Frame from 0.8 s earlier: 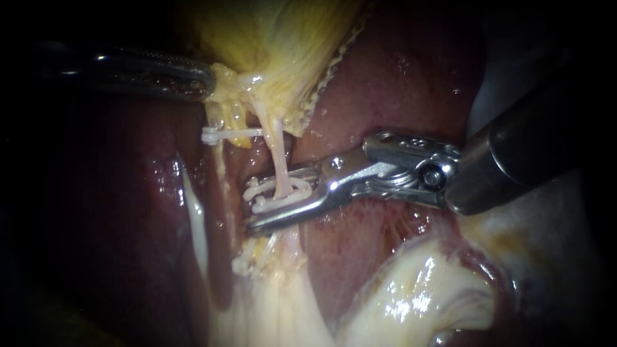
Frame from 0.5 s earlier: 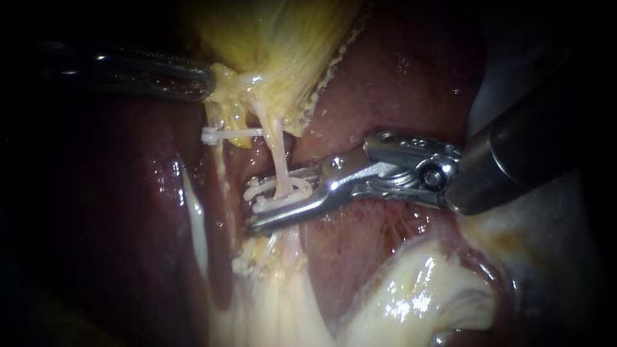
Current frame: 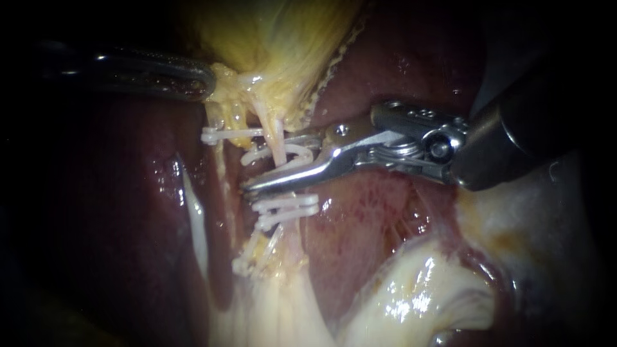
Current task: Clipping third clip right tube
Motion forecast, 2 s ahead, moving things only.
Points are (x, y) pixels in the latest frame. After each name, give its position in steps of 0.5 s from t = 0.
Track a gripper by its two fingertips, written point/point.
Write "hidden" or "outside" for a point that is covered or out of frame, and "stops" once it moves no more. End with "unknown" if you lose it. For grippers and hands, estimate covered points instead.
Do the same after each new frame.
white surgical clip: (278, 161) (276, 146) (274, 147) (272, 148) (267, 152)
right gripper: (244, 191)/(248, 151) (240, 173)/(242, 132) (237, 174)/(235, 137) (232, 174)/(228, 144) (222, 170)/(221, 155)

